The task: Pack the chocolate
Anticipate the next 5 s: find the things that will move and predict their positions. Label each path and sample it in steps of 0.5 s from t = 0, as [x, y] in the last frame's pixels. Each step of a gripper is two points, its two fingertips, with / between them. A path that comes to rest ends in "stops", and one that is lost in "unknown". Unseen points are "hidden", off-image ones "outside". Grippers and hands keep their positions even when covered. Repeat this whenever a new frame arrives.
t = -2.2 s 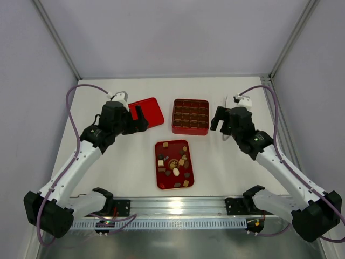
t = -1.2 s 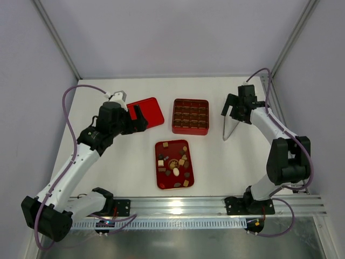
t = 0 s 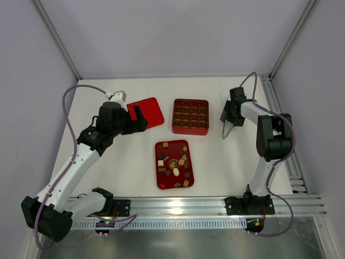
metal tongs: [229, 118] [229, 116] [229, 115] [210, 131] [190, 147] [178, 153] [174, 153] [174, 154] stops
robot's right gripper: [224, 122]/[235, 125] [225, 119]/[234, 122] [225, 118]/[234, 120] [209, 132]/[217, 132] [186, 155]/[193, 153] [177, 155]/[185, 153] [171, 156]/[178, 154] [172, 156]/[179, 155] [171, 157]/[178, 156] stops

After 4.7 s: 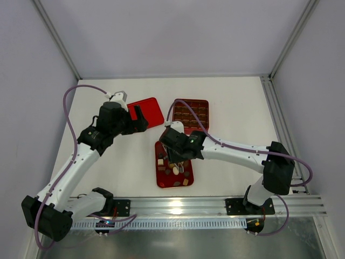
metal tongs: [173, 157] [174, 156] [176, 155] [181, 148] [188, 132] [190, 116] [187, 113] [186, 113] [186, 113] [185, 125] [184, 148]
tan square chocolate: hidden hidden hidden hidden [180, 119] [184, 104] [182, 103] [179, 104] stops
robot's right gripper: [171, 159]/[178, 158] [172, 159]/[177, 158] [174, 158]/[179, 157] [178, 155]/[183, 154] [190, 138]/[194, 137] [187, 118]/[192, 118] [185, 115]/[189, 115] [183, 117]/[189, 117] [183, 116]/[190, 116] [181, 133]/[188, 131] [181, 157]/[188, 154]

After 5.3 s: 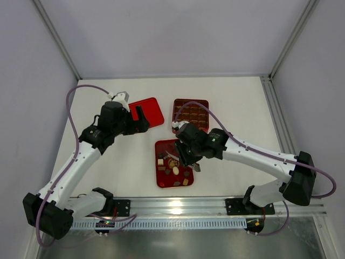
metal tongs: [183, 160] [181, 163] [181, 164] [180, 165] [181, 165] [181, 165] [183, 163] [185, 152] [192, 126] [195, 111] [194, 110]
small grey-brown oblong chocolate: [166, 157] [166, 157] [166, 157] [166, 157] [167, 157] [168, 156] [170, 154] [172, 143] [181, 116] [189, 102] [187, 103]
robot's right gripper: [181, 163]/[187, 160] [179, 166]/[185, 162] [179, 167]/[185, 164] [179, 169]/[185, 166] [179, 169]/[185, 166] [180, 168]/[185, 165] [182, 167]/[187, 164] [183, 156]/[188, 154] [193, 125]/[198, 125] [193, 114]/[198, 114] [191, 114]/[197, 114]

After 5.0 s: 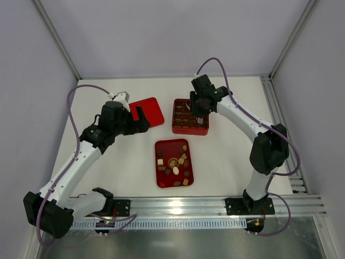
metal tongs: [194, 111] [194, 113] [194, 133] [193, 156] [194, 158] [193, 160] [194, 161] [193, 156] [191, 152] [190, 147] [191, 152]
dark brown square chocolate: [181, 152] [181, 152] [181, 152] [181, 152] [181, 152] [181, 151] [182, 151] [181, 147] [179, 142] [176, 137] [177, 143]
robot's right gripper: [191, 114]/[198, 114] [191, 112]/[198, 112] [189, 141]/[196, 140] [191, 159]/[198, 157] [192, 162]/[198, 160] [191, 164]/[197, 161] [192, 163]/[197, 162] [191, 160]/[195, 158] [190, 152]/[194, 151] [190, 150]/[194, 148] [191, 160]/[195, 159]

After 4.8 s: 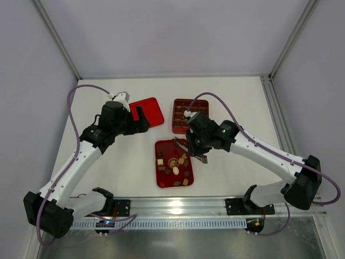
metal tongs: [190, 149] [191, 157] [192, 161] [192, 161] [192, 160] [192, 156] [194, 144] [200, 114] [203, 108] stops
dark brown square chocolate: [176, 140] [178, 148] [179, 151] [180, 151] [180, 151] [180, 147] [181, 135] [190, 105] [196, 100] [198, 101] hidden
robot's right gripper: [190, 154]/[194, 152] [190, 162]/[194, 161] [190, 164]/[195, 162] [190, 163]/[196, 161] [190, 163]/[195, 161] [189, 158]/[193, 157] [193, 148]/[197, 147] [199, 116]/[203, 116] [201, 112]/[205, 112] stops

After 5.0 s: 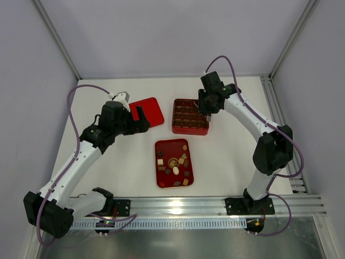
metal tongs: [203, 110] [201, 122] [198, 147] [197, 155] [196, 156] [195, 157] [194, 155] [194, 153] [196, 132] [205, 117] [209, 112]
caramel oval chocolate: [185, 147] [185, 147] [185, 147] [185, 147] [185, 147] [185, 147] [184, 145] [183, 143] [185, 120] [197, 107] [204, 104]
robot's right gripper: [200, 113]/[207, 113] [196, 128]/[203, 127] [194, 156]/[201, 154] [195, 159]/[201, 157] [193, 159]/[199, 157] [193, 160]/[198, 158] [192, 158]/[196, 157] [191, 156]/[196, 155] [193, 139]/[197, 138] [204, 116]/[208, 117] [207, 114]/[211, 115]

